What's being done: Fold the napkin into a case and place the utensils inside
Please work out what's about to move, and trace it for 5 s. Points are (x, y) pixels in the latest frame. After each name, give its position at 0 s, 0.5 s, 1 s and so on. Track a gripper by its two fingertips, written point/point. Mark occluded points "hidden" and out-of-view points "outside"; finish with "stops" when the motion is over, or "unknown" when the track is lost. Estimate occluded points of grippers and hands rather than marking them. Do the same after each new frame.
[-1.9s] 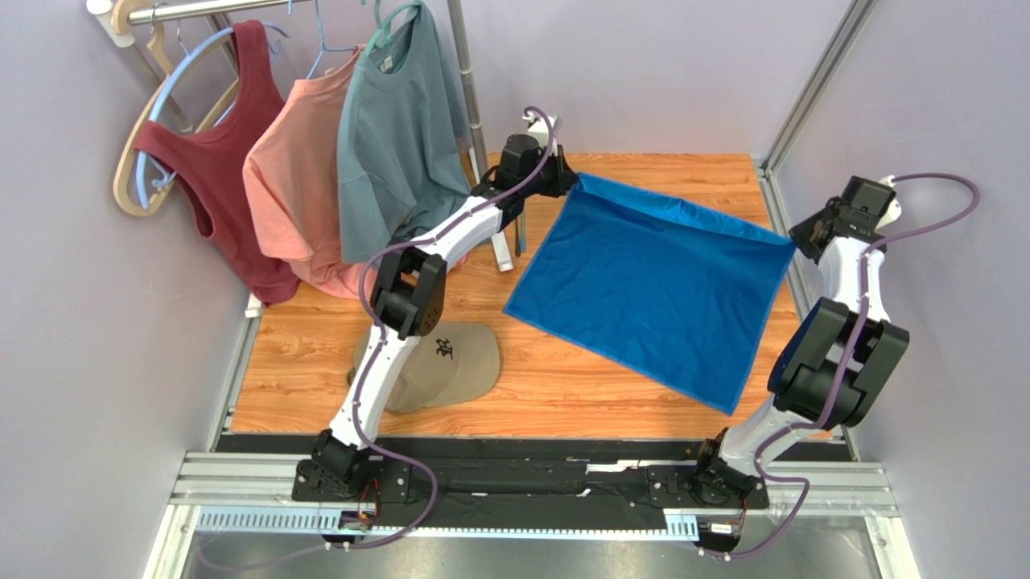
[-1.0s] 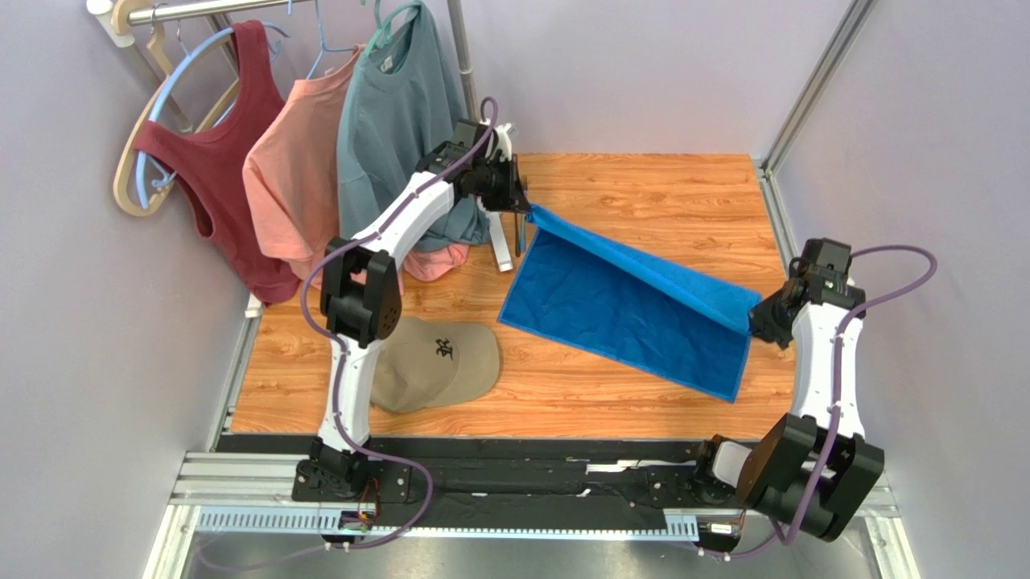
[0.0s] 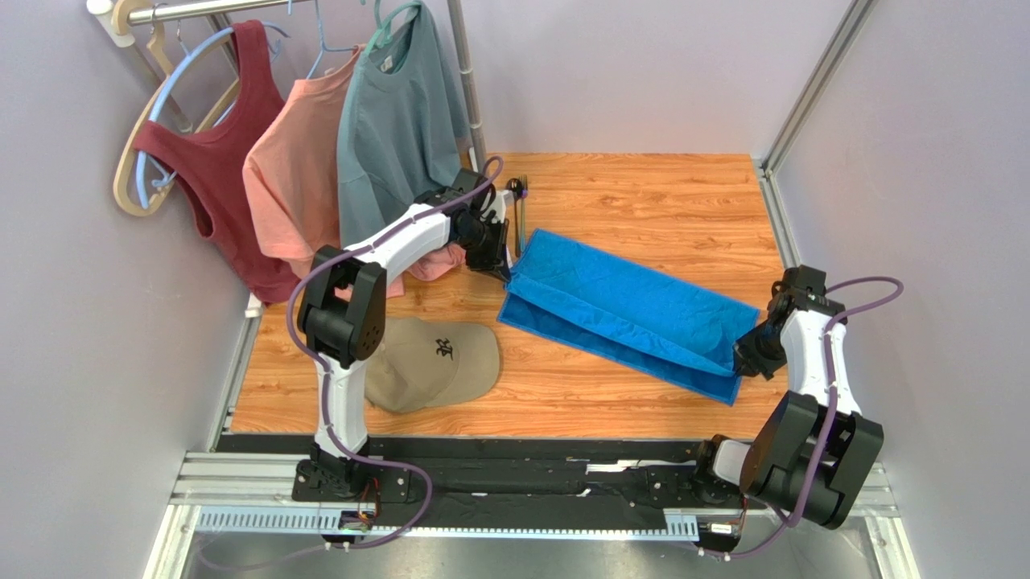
robot's left gripper: (509, 280)/(509, 280) (504, 301)/(504, 301) (502, 312)/(502, 312) (504, 312)/(504, 312) (503, 312)/(503, 312) (494, 303)/(504, 304) (509, 315)/(510, 315) (509, 304)/(515, 304) (519, 301)/(521, 302) stops
robot's right gripper: (739, 372)/(739, 372) (739, 376)/(739, 377) (739, 380)/(740, 380) (741, 378)/(742, 379) (738, 373)/(740, 375) (735, 371)/(742, 378) (732, 343)/(756, 367) (732, 315)/(757, 336) (745, 303)/(758, 313) (750, 304)/(762, 314) (751, 306)/(753, 308)

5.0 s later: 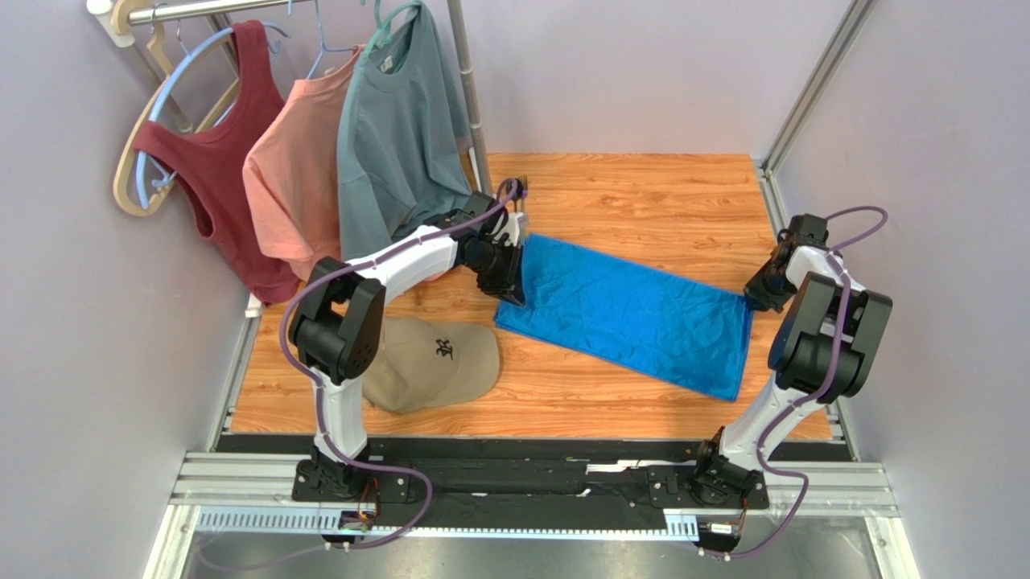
robot's left gripper: (522, 303)/(524, 303) (517, 302)/(521, 302) (500, 303)/(516, 304) (500, 320)/(514, 321) (508, 321)/(508, 321) (521, 299)/(521, 299) (525, 306)/(525, 306) (525, 307)/(525, 307) (524, 311)/(524, 311) (523, 311)/(523, 311) (517, 319)/(517, 319)
robot's right gripper: (752, 307)/(752, 307) (754, 282)/(756, 284) (750, 322)/(773, 345) (749, 356)/(765, 379) (748, 367)/(761, 390) (750, 384)/(759, 404) (750, 372)/(758, 387) (745, 370)/(752, 382) (744, 370)/(747, 377) (754, 370)/(754, 371) (753, 367)/(754, 367)

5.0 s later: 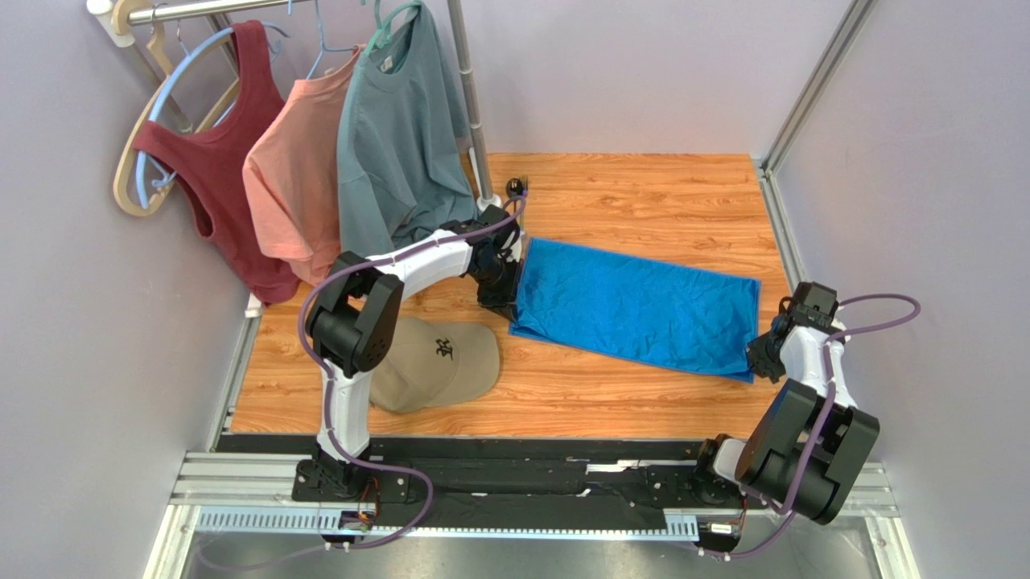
robot's right gripper: (753, 367)/(753, 368) (759, 358)/(760, 359) (757, 364)/(758, 365) (754, 369)/(756, 373) (748, 358)/(764, 378) (728, 338)/(741, 354) (730, 333)/(754, 358) (737, 311)/(763, 332) (731, 318)/(757, 334) (732, 322)/(760, 336) (732, 321)/(748, 329)

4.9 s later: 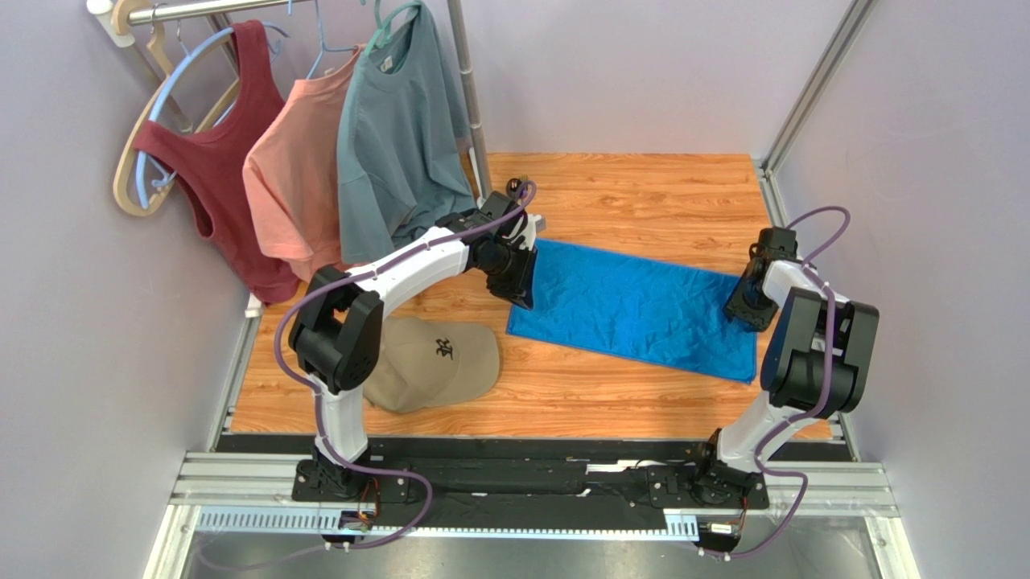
blue cloth napkin: (634, 309) (633, 307) (633, 307) (633, 306) (633, 307) (640, 309) (646, 310) (622, 306) (610, 301) stops
robot's left gripper: (530, 307)/(532, 307) (536, 306)/(538, 306) (551, 315)/(551, 315) (548, 310)/(549, 310) (550, 305)/(550, 305) (587, 317)/(587, 317) (621, 329)/(621, 329) (543, 301)/(543, 301) (537, 330)/(537, 330) stops
robot's right gripper: (733, 322)/(748, 330) (732, 310)/(765, 330) (730, 321)/(757, 338) (735, 323)/(747, 330) (741, 326)/(741, 326) (755, 317)/(755, 317) (735, 285)/(735, 285) (655, 273)/(655, 273) (608, 273)/(608, 273) (586, 280)/(586, 280) (573, 289)/(573, 289)

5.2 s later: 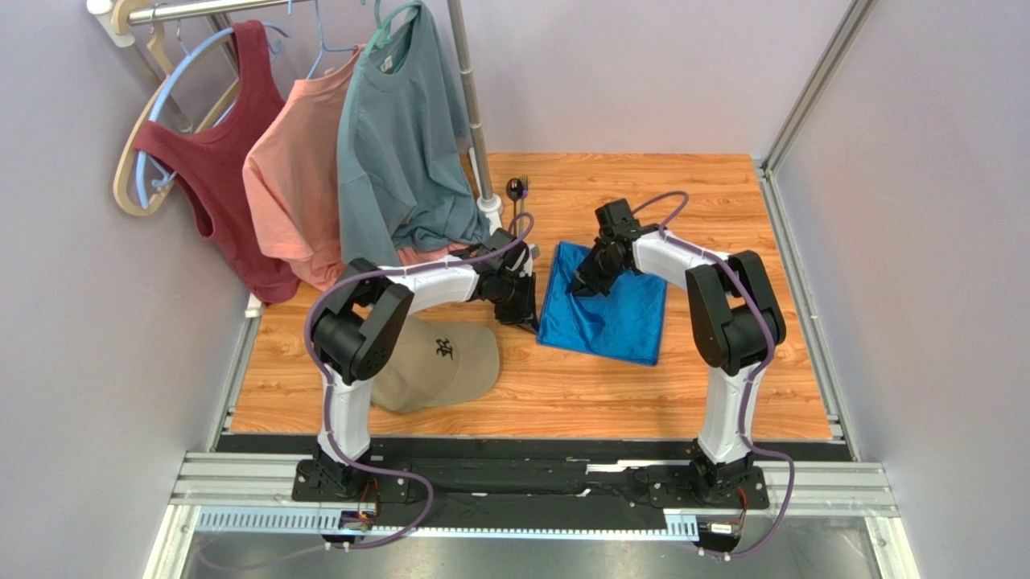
robot's left gripper: (538, 331)/(538, 331) (529, 310)/(532, 310) (553, 306)/(553, 306) (523, 318)/(523, 318) (530, 312)/(531, 312) (528, 324)/(550, 327) (534, 329)/(550, 331) (542, 337)/(543, 337) (543, 337)/(543, 337) (540, 337)/(542, 337) (553, 330)/(553, 330)
robot's right gripper: (569, 292)/(570, 293) (574, 262)/(598, 277) (606, 317)/(606, 317) (580, 330)/(580, 330) (568, 319)/(568, 319) (611, 334)/(611, 334) (620, 347)/(620, 347) (638, 346)/(638, 346) (639, 346)/(639, 346) (651, 354)/(651, 354) (648, 345)/(648, 345)

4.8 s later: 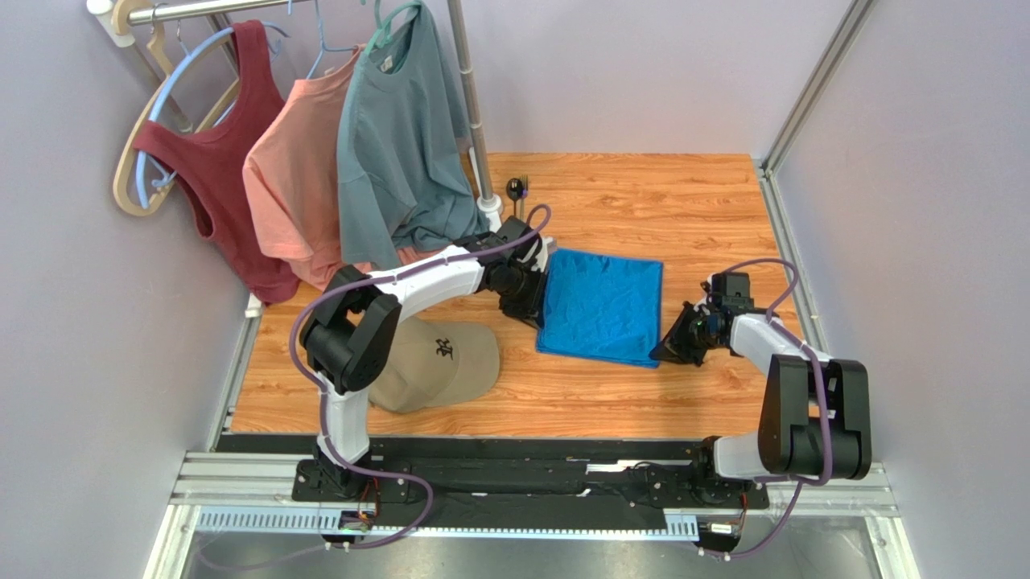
robot's left gripper: (541, 327)/(543, 328) (540, 353)/(540, 353) (538, 347)/(538, 347) (533, 340)/(533, 340) (532, 340)/(532, 340) (530, 343)/(530, 343) (537, 328)/(537, 328) (561, 269)/(561, 269) (561, 267)/(561, 267) (570, 251)/(570, 251) (562, 255)/(562, 255)
robot's right gripper: (651, 354)/(651, 354) (649, 356)/(649, 356) (647, 344)/(647, 344) (633, 362)/(633, 362) (641, 349)/(641, 349) (629, 372)/(629, 372) (640, 330)/(641, 331) (635, 283)/(637, 285) (648, 286)/(649, 288) stops

